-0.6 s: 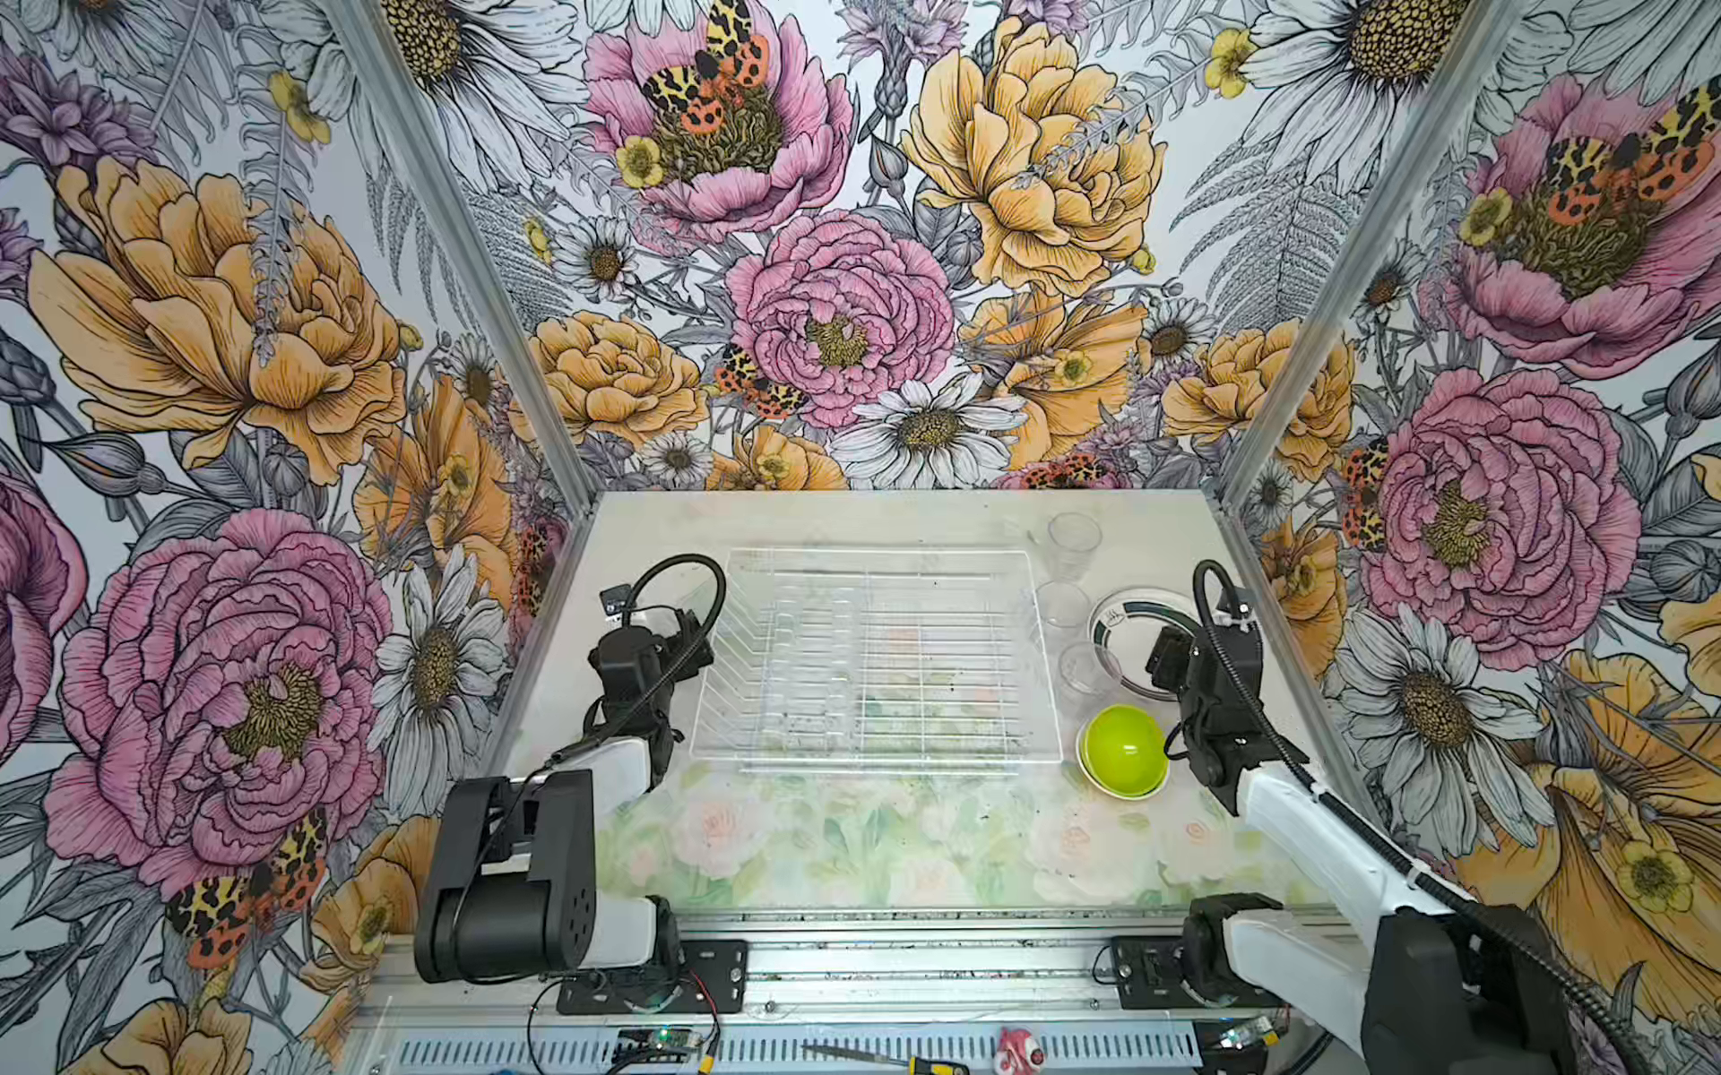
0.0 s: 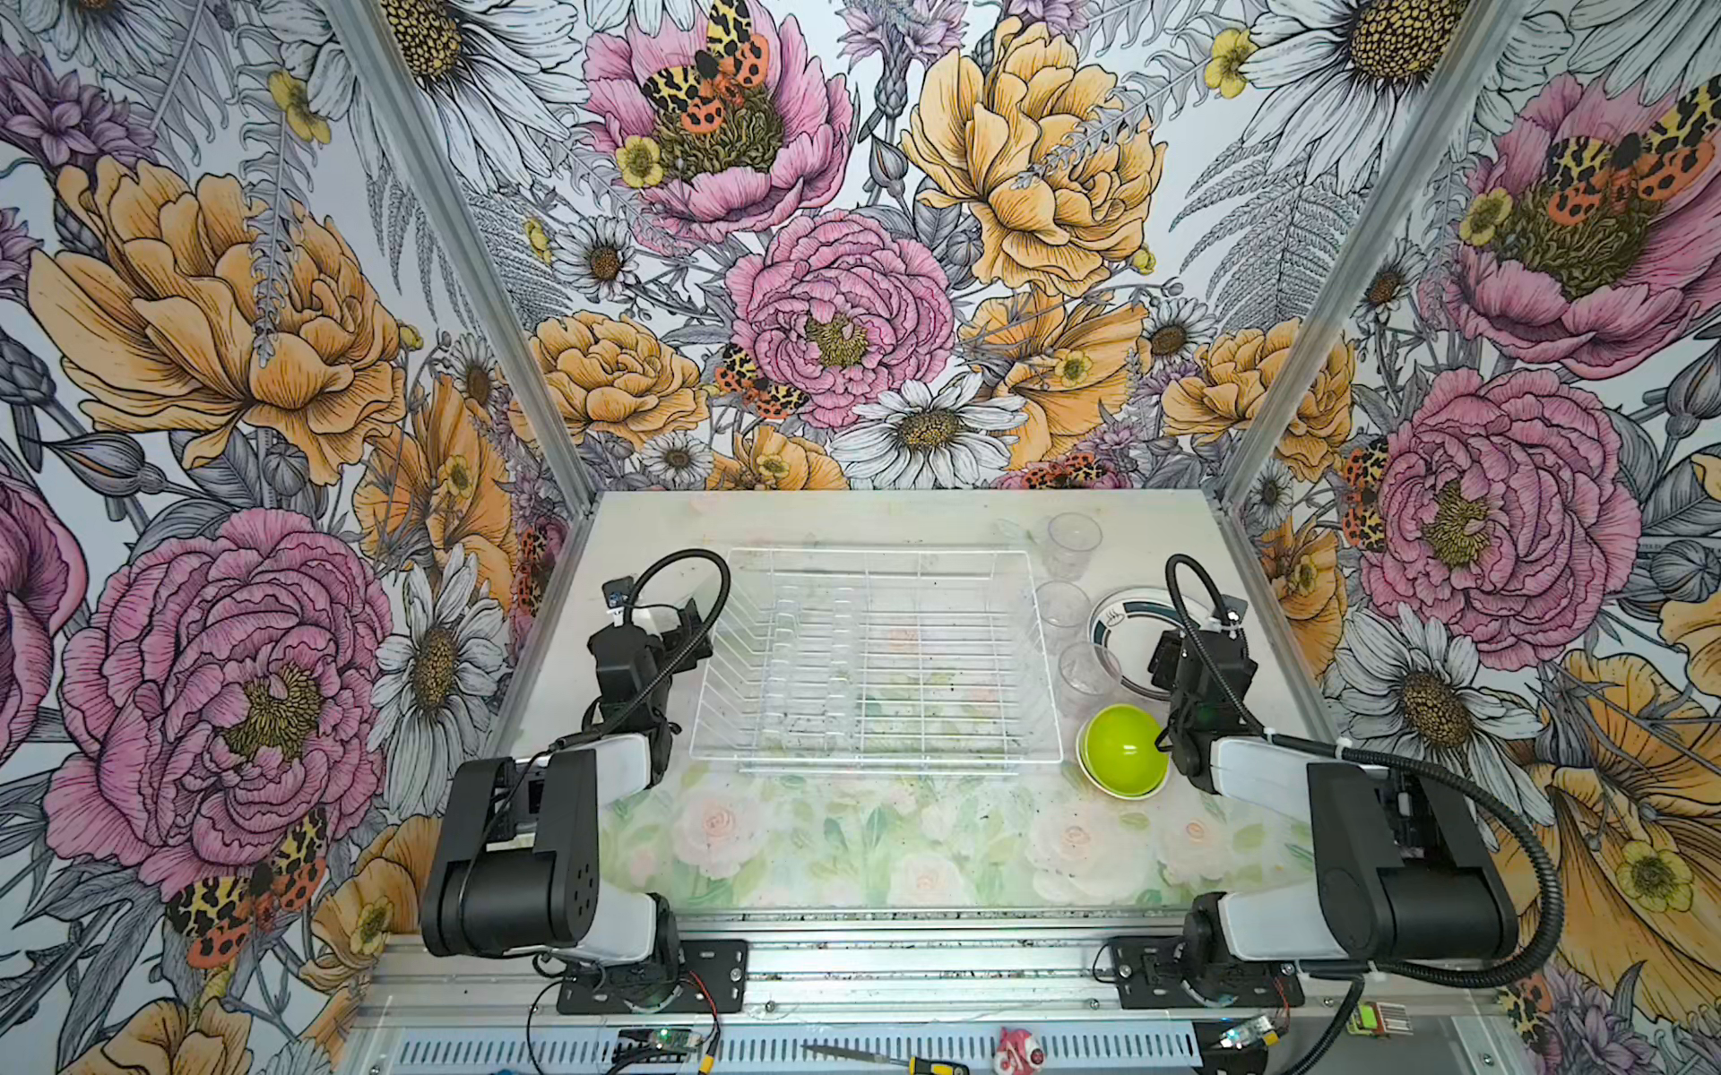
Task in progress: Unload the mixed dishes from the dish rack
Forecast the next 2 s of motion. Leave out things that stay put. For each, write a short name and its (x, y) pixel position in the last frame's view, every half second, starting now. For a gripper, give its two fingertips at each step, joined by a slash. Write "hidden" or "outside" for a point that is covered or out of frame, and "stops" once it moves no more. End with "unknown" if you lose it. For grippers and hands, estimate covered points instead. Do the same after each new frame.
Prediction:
robot's right gripper: (1180, 634)/(1232, 653) (1154, 616)/(1205, 629) (1126, 617)/(1187, 623) (1123, 616)/(1190, 622) unknown

